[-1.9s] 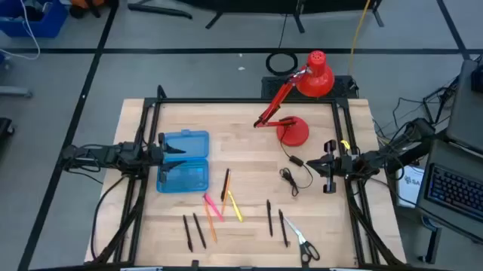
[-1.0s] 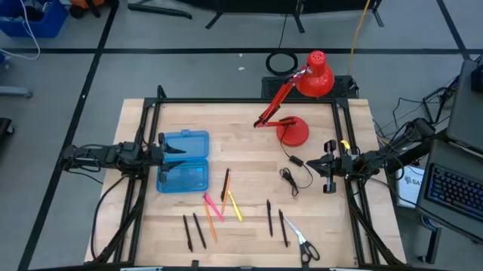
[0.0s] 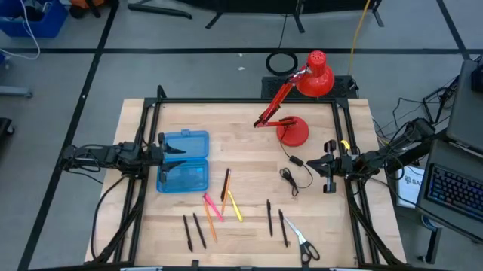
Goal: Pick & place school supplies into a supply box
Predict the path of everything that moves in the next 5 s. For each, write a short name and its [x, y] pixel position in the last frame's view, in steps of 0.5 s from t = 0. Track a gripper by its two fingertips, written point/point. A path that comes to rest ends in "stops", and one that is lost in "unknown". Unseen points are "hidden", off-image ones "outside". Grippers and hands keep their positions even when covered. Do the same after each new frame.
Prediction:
robot's right gripper: [305, 164]/[305, 164] [305, 165]/[305, 164] [305, 165]/[305, 164] [305, 164]/[306, 164] [305, 164]/[305, 164] [307, 169]/[307, 169] [299, 165]/[299, 165] [274, 184]/[274, 183] [249, 193]/[249, 192] [260, 209]/[263, 202] [267, 215]/[272, 211]

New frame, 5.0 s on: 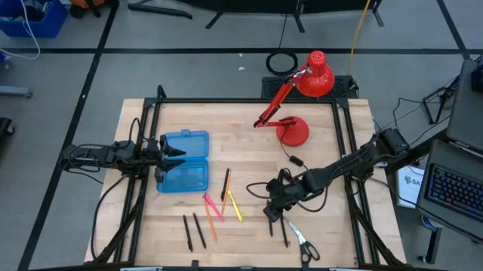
black pen: [269, 218] [268, 218] [266, 219] [265, 219] [264, 219] [258, 222] [263, 220] [263, 219] [263, 213] [263, 207] [248, 197]
robot's right gripper: [267, 215]/[272, 211] [266, 218]/[271, 214] [265, 219]/[270, 215] [261, 217]/[267, 213] [261, 219]/[266, 214] [263, 222]/[266, 219] [271, 215]/[272, 215] [271, 213]/[271, 213] [265, 209]/[265, 209] [263, 207]/[263, 207] [251, 200]/[251, 200]

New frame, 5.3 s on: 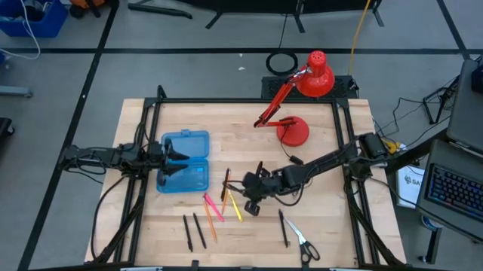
black pen: [240, 191] [249, 156] [248, 150] stops
yellow marker: [235, 206] [241, 207] [241, 207] [241, 207] [241, 207] [241, 207] [241, 207] [241, 207] [241, 208] [234, 208] [222, 195]
orange pencil: [226, 193] [239, 194] stops
robot's right gripper: [242, 194]/[242, 194] [235, 188]/[235, 188] [240, 211]/[240, 207] [242, 215]/[239, 204] [242, 211]/[238, 202] [241, 211]/[238, 202] [241, 212]/[238, 204] [241, 209]/[241, 208] [237, 209]/[237, 208] [229, 209]/[229, 208] [218, 195]/[218, 194]

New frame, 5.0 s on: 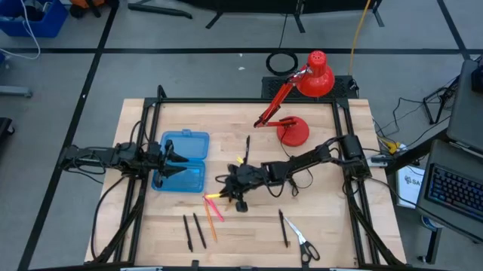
yellow marker: [222, 195] [206, 187] [191, 180] [183, 178] stops
robot's right gripper: [218, 195]/[218, 194] [202, 188]/[202, 187] [188, 180]/[188, 179] [180, 177]/[180, 176] [181, 175]/[181, 172] [182, 181]/[182, 179] [194, 203]/[194, 203] [220, 201]/[220, 201] [244, 211]/[244, 211] [256, 198]/[256, 198] [263, 203]/[263, 203]

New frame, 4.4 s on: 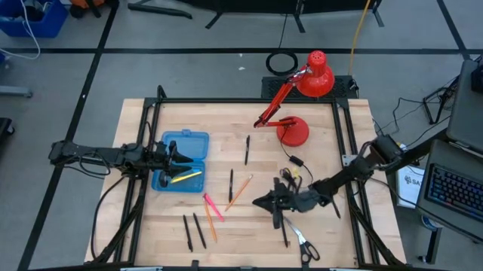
black pen: [283, 228] [283, 228] [283, 228] [283, 228] [283, 228] [283, 228] [283, 228] [281, 228] [277, 225] [270, 218] [260, 208]
robot's right gripper: [253, 201]/[253, 201] [262, 202]/[262, 202] [264, 217]/[264, 217] [278, 224]/[278, 224] [277, 221]/[281, 219] [277, 220]/[282, 218] [276, 221]/[281, 219] [278, 219]/[281, 217] [272, 217]/[273, 217] [264, 209]/[265, 208] [254, 200]/[254, 200]

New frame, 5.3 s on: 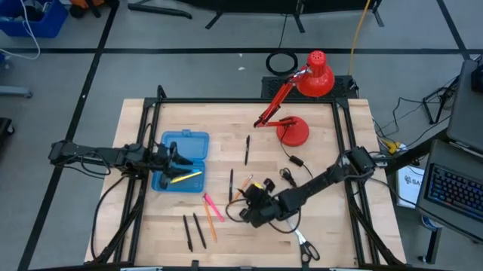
black pen: [251, 201] [233, 187] [224, 177] [216, 175] [208, 174] [208, 172] [206, 167] stops
robot's left gripper: [193, 164]/[191, 172] [192, 167]/[190, 174] [185, 178]/[179, 185] [183, 176]/[178, 184] [185, 174]/[180, 181] [191, 163]/[189, 170] [193, 160]/[191, 168] [195, 160]/[193, 167] [196, 161]/[194, 169] [196, 164]/[195, 166] [196, 166]/[195, 167]
robot's right gripper: [242, 194]/[242, 193] [223, 181]/[223, 181] [214, 174]/[214, 173] [205, 173]/[205, 172] [198, 173]/[198, 173] [197, 170]/[198, 169] [195, 165]/[195, 164] stops

